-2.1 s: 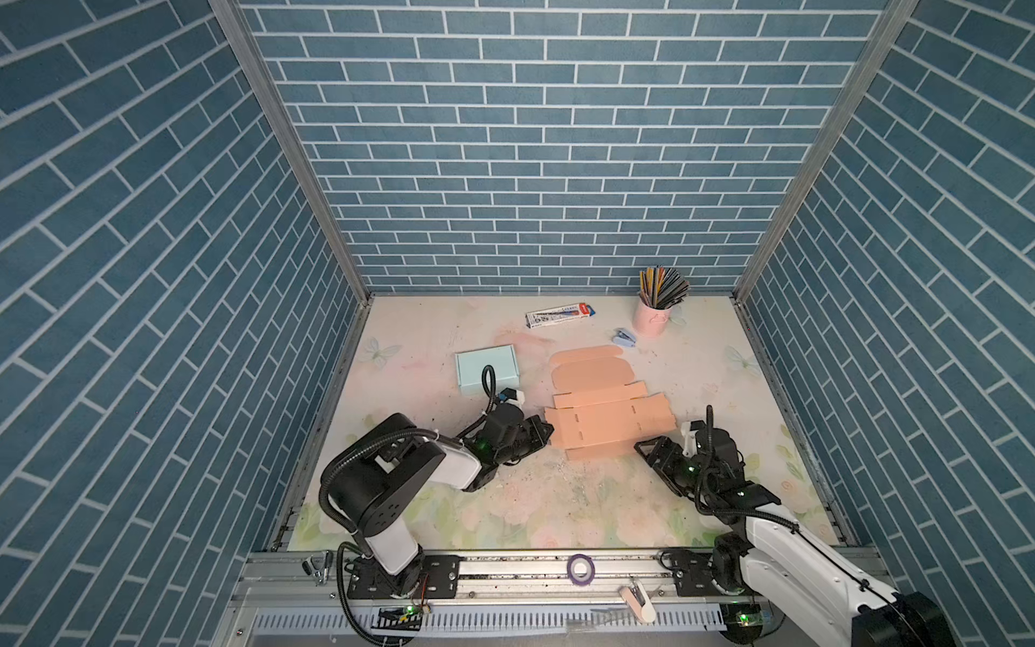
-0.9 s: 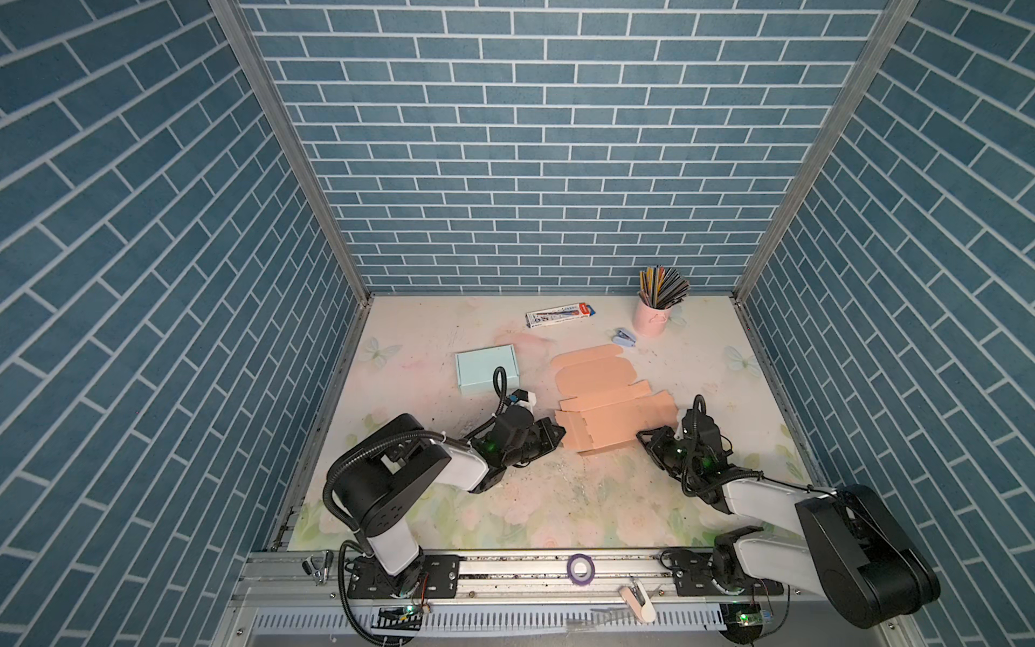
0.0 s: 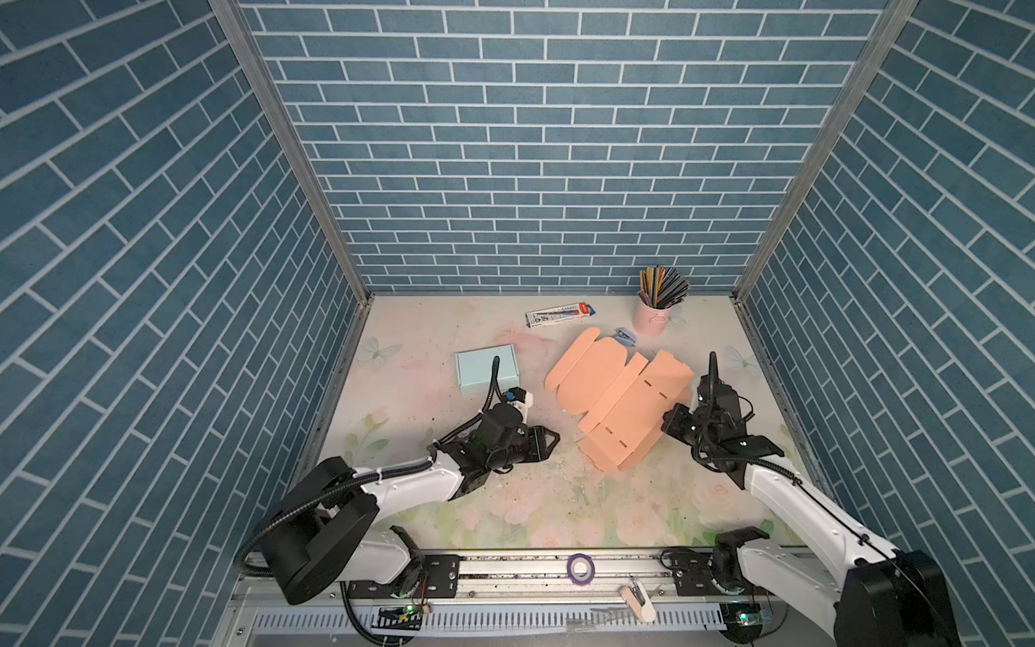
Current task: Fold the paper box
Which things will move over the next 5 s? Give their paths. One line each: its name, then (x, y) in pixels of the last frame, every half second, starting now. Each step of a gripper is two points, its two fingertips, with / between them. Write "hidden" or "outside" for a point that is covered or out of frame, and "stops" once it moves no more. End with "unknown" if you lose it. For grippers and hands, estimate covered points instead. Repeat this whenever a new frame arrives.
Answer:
salmon paper box: (619, 398) (606, 417) (594, 433) (587, 437) (587, 436) (587, 430) (580, 436) (575, 439) (575, 449) stops
robot's left gripper: (545, 439)/(558, 437) (530, 431)/(546, 432) (520, 423)/(537, 423) (520, 425)/(537, 426) (517, 423)/(534, 423) (517, 427)/(533, 427) (519, 421)/(526, 420) (515, 416)/(520, 416) (500, 415)/(504, 414) (514, 378)/(518, 377) (535, 392)/(538, 391)
robot's right gripper: (665, 416)/(667, 417) (655, 412)/(658, 412) (635, 411)/(640, 410) (630, 418)/(649, 418) (629, 422)/(635, 423) (635, 407)/(636, 407) (617, 403)/(617, 403) (600, 392)/(601, 392) (588, 397)/(588, 396) (581, 406)/(581, 406) (578, 403)/(578, 403)

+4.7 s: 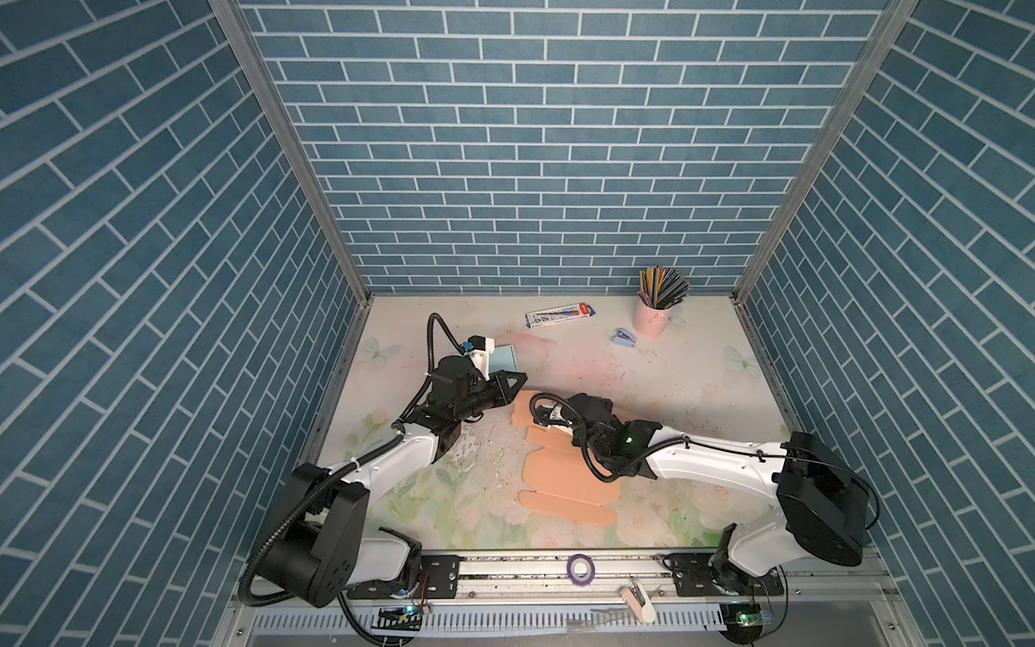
robot's left gripper: (523, 377)/(526, 376) (540, 398)/(543, 397) (545, 415)/(548, 415) (508, 424)/(510, 423) (509, 440)/(512, 440) (532, 436)/(535, 435) (514, 428)/(521, 427) (480, 388)/(487, 386) (506, 408)/(515, 407) (517, 429)/(527, 430) (511, 437)/(527, 440)
robot's right gripper: (580, 404)/(580, 403) (578, 405)/(578, 404) (582, 407)/(582, 406) (575, 407)/(575, 406) (575, 405)/(575, 405) (575, 409)/(575, 408) (576, 407)/(576, 407) (576, 406)/(576, 405) (575, 407)/(575, 406) (572, 409)/(572, 408) (561, 414)/(561, 414)

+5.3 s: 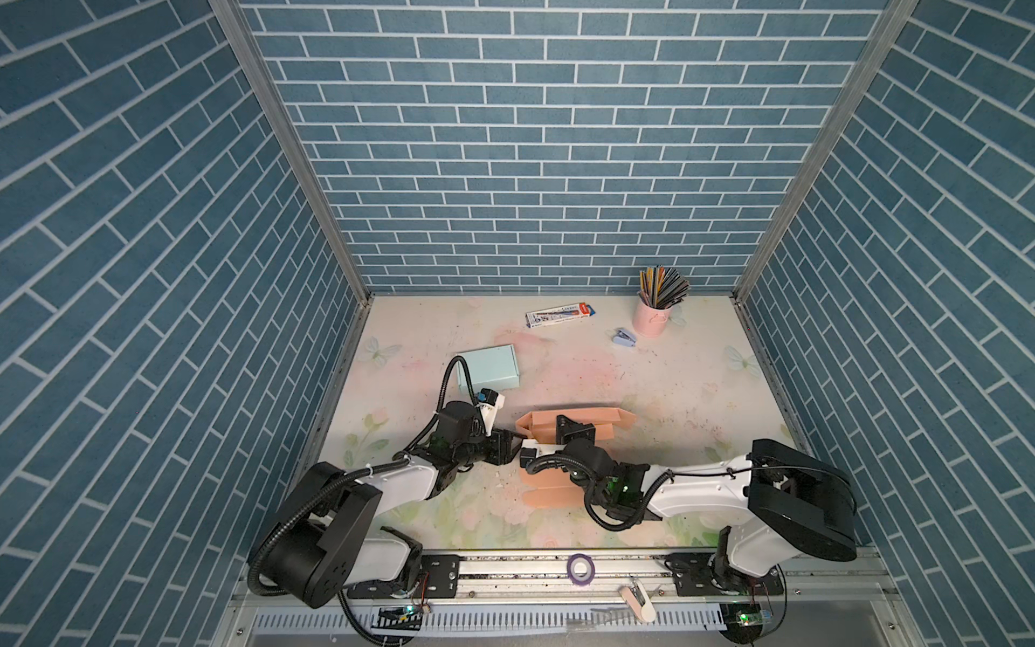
salmon paper box: (571, 451) (571, 451) (571, 451) (571, 452) (569, 457) (566, 462) (569, 467) (563, 473) (555, 478) stops
robot's right gripper: (560, 418)/(560, 418) (559, 420)/(559, 419) (560, 417)/(560, 417) (559, 420)/(559, 420) (556, 420)/(556, 419) (552, 429)/(552, 428) (554, 431)/(554, 430) (551, 434)/(551, 433) (544, 450)/(551, 432) (556, 381)/(572, 368) (543, 414)/(556, 409)

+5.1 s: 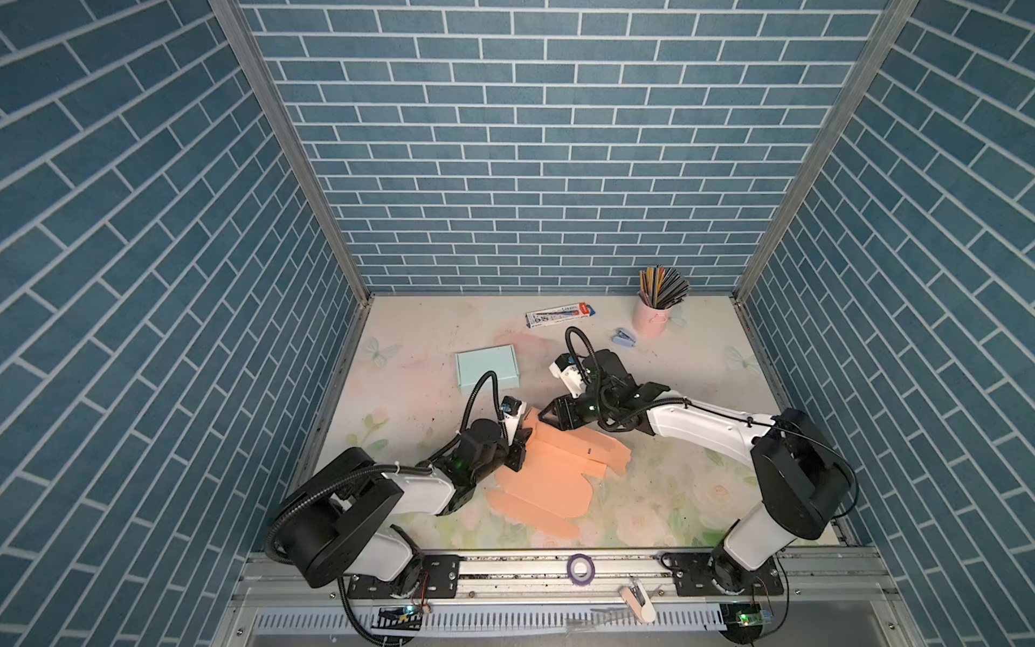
salmon paper box: (553, 472) (549, 472) (548, 472) (547, 473) (545, 474) (545, 474) (544, 469) (541, 458) (538, 446) (535, 442) (532, 433)
robot's left gripper: (526, 428)/(531, 431) (525, 426)/(533, 431) (528, 426)/(530, 427) (528, 425)/(531, 427) (525, 429)/(530, 431) (526, 430)/(530, 431) (526, 430)/(528, 431) (515, 411)/(517, 411) (502, 411)/(504, 411) stops
robot's right gripper: (540, 416)/(553, 412) (536, 421)/(545, 419) (535, 419)/(543, 418) (532, 422)/(540, 421) (532, 422)/(540, 421) (533, 420)/(541, 420) (533, 419)/(541, 419) (574, 379)/(575, 379) (582, 395)/(583, 395) (566, 409)/(567, 409) (565, 403)/(565, 403)

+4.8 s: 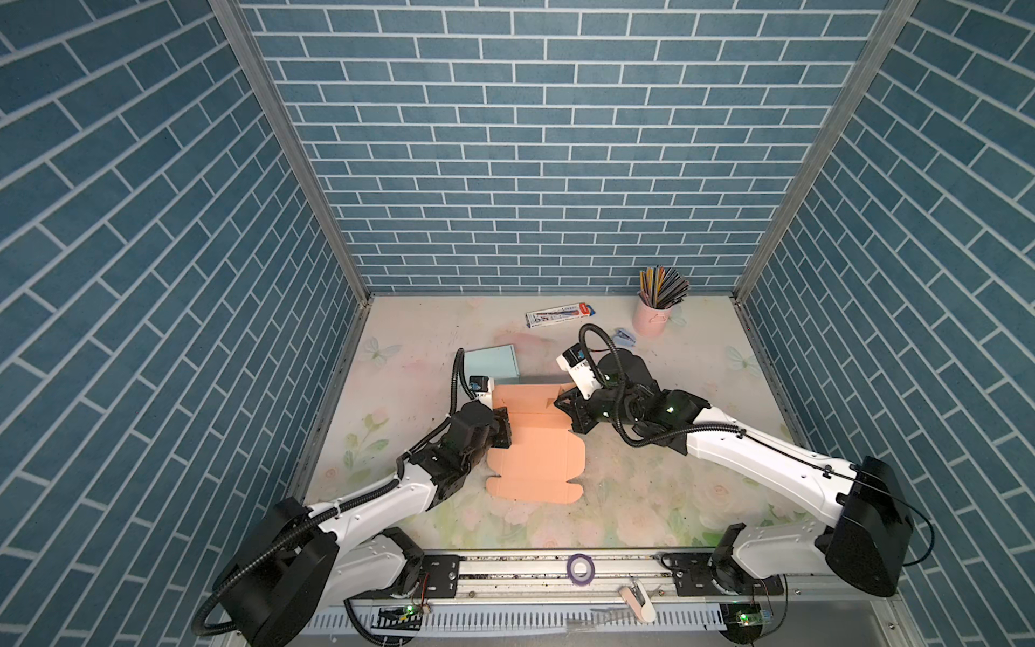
salmon paper box: (535, 440) (524, 419) (522, 417) (524, 416) (524, 414) (526, 422) (527, 433) (526, 437) stops
robot's left gripper: (504, 410)/(506, 410) (486, 398)/(488, 398) (487, 394)/(489, 393) (494, 393)/(496, 392) (494, 392)/(495, 392) (496, 390)/(498, 390) (502, 398)/(504, 399) stops
robot's right gripper: (555, 402)/(555, 402) (585, 399)/(591, 394) (582, 396)/(588, 389) (558, 395)/(564, 384) (549, 390)/(556, 380) (591, 397)/(598, 383) (594, 398)/(599, 384) (603, 386)/(606, 372) (586, 403)/(589, 387) (565, 418)/(567, 402) (551, 421)/(554, 407)

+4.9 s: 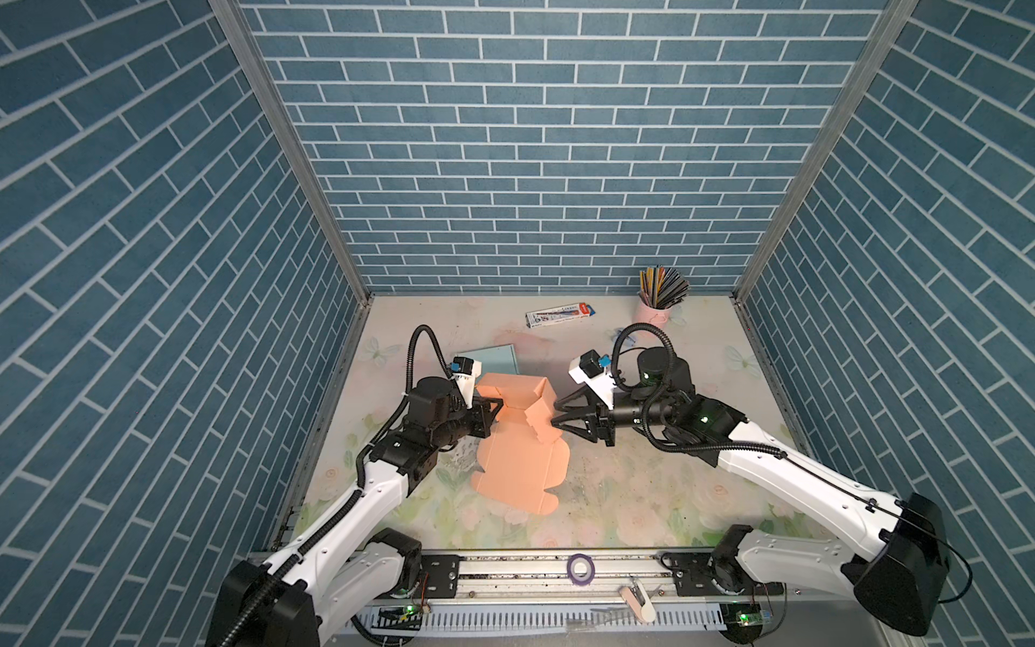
salmon paper box: (521, 438) (519, 437) (526, 429) (535, 429) (542, 427) (549, 425) (551, 423) (551, 422) (544, 423) (543, 430) (549, 446)
robot's left gripper: (501, 402)/(503, 403) (496, 403)/(498, 403) (492, 405)/(494, 405) (498, 405)/(501, 405) (505, 403)/(507, 403) (515, 401)/(517, 401) (517, 399)/(520, 399) (517, 397)/(520, 397) (511, 397)/(514, 397) (510, 397)/(514, 397) (537, 413)/(541, 415)
robot's right gripper: (552, 421)/(555, 407) (546, 412)/(552, 400) (546, 399)/(556, 390) (556, 389)/(566, 383) (568, 382)/(572, 380) (579, 374)/(581, 373) (580, 372)/(583, 370) (577, 372)/(583, 369) (563, 385)/(589, 372) (563, 381)/(596, 356) (547, 399)/(570, 381)

